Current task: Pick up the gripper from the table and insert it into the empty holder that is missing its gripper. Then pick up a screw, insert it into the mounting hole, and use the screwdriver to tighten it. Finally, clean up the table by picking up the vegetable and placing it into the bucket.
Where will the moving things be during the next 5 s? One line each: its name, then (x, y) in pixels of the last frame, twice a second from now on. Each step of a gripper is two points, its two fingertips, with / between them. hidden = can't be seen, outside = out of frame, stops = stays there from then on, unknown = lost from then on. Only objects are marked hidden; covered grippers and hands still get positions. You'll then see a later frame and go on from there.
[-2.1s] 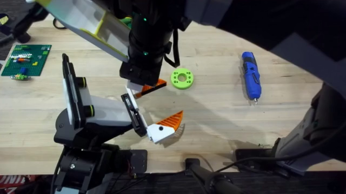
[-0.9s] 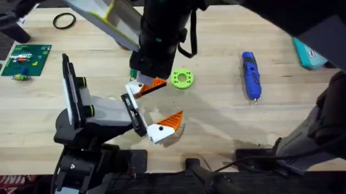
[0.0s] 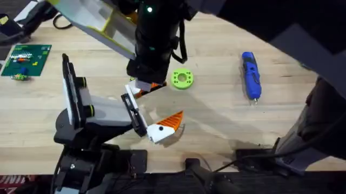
right gripper: (128, 36)/(135, 65) (128, 36)/(135, 65) (127, 35)/(134, 64) (126, 34)/(133, 63) (124, 32)/(131, 61) (123, 31)/(129, 59) stops

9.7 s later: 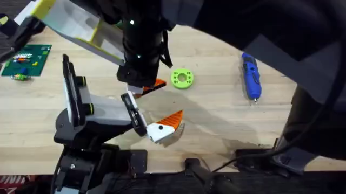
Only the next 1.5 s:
right gripper: (120, 34)/(128, 64) (120, 34)/(128, 64) (120, 33)/(129, 66) (120, 28)/(129, 73)

